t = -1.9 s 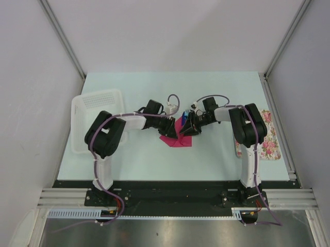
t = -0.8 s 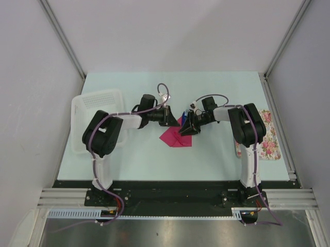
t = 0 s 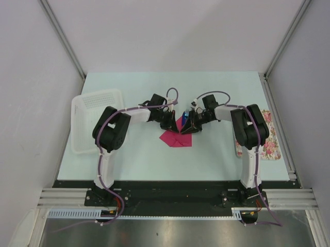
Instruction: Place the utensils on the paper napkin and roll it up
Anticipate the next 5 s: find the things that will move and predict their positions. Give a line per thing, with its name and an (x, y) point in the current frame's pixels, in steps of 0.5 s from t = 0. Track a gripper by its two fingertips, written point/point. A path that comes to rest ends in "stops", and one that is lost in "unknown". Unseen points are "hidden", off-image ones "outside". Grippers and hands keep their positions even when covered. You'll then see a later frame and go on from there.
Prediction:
robot's left gripper: (178, 132)/(178, 132) (178, 132)/(178, 132) (178, 132)/(178, 132) (175, 132)/(175, 132) (183, 134)/(183, 134) (182, 137)/(182, 137) (182, 137)/(182, 137) (179, 137)/(179, 137) stops
robot's right gripper: (181, 132)/(182, 133) (181, 128)/(181, 128) (181, 133)/(181, 133) (181, 133)/(181, 133) (182, 133)/(182, 133) (181, 133)/(181, 133) (182, 128)/(182, 128) (182, 133)/(182, 133) (182, 133)/(182, 133) (182, 137)/(182, 137) (182, 140)/(182, 140)

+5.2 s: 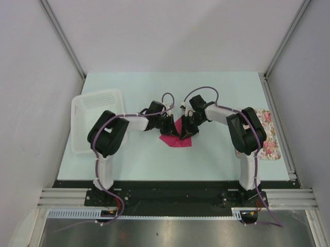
robot's right gripper: (181, 139)/(181, 139) (181, 138)/(181, 138) (183, 141)/(183, 141) (183, 141)/(183, 141) (183, 140)/(183, 140) (184, 140)/(185, 140) (183, 141)/(183, 141) (183, 140)/(183, 140) (184, 140)/(184, 140) (185, 134)/(186, 134) (184, 133)/(185, 133)

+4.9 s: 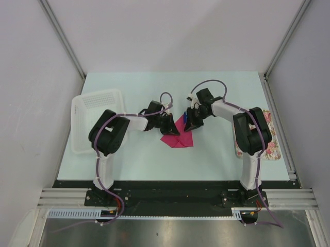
robot's left gripper: (179, 134)/(179, 134) (173, 133)/(177, 133) (165, 136)/(171, 135) (169, 133)/(171, 133) (167, 130)/(172, 130) (167, 132)/(173, 132) (166, 136)/(171, 136) (168, 134)/(168, 134) (166, 128)/(171, 128) (179, 134)/(180, 134) (178, 135)/(178, 135)

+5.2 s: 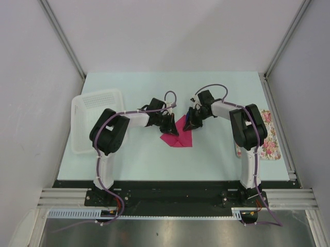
robot's left gripper: (178, 135)/(178, 135) (162, 131)/(168, 130) (163, 132)/(168, 131) (184, 138)/(186, 138) (181, 142)/(183, 142) (181, 142)/(183, 142) (181, 142)/(183, 142) (169, 133)/(174, 132) (161, 135)/(167, 134) (175, 134)/(181, 133) (176, 131)/(181, 130)
robot's right gripper: (184, 130)/(184, 130) (184, 131)/(184, 131) (184, 131)/(184, 131) (184, 131)/(184, 131) (183, 130)/(183, 130) (181, 135)/(182, 135) (183, 138)/(183, 138) stops

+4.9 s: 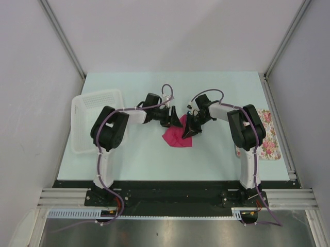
robot's left gripper: (178, 127)/(183, 127) (168, 137)/(171, 136) (177, 134)/(178, 134) (180, 137)/(181, 137) (180, 137)/(180, 137) (180, 136)/(180, 136) (180, 135)/(180, 135) (180, 136)/(180, 136) (180, 135)/(180, 135) (180, 135)/(180, 135) (183, 129)/(183, 129)
robot's right gripper: (183, 138)/(183, 138) (183, 138)/(183, 138) (183, 138)/(183, 138) (183, 138)/(183, 138) (183, 131)/(183, 131) (186, 124)/(186, 124) (185, 124)/(185, 124) (185, 124)/(185, 124) (184, 125)/(184, 125) (184, 129)/(184, 129) (184, 129)/(184, 129)

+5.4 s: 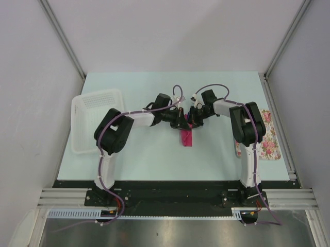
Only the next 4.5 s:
robot's left gripper: (191, 130)/(191, 130) (192, 137)/(192, 137) (192, 137)/(192, 137) (191, 137)/(191, 137) (191, 137)/(191, 137) (196, 135)/(196, 135) (196, 138)/(196, 138) stops
robot's right gripper: (184, 129)/(184, 129) (184, 129)/(184, 129) (185, 126)/(185, 126) (188, 124)/(188, 124) (188, 126)/(188, 126) (188, 126)/(188, 126) (188, 127)/(188, 127) (188, 127)/(188, 127) (189, 125)/(190, 126) (193, 124)/(197, 126)

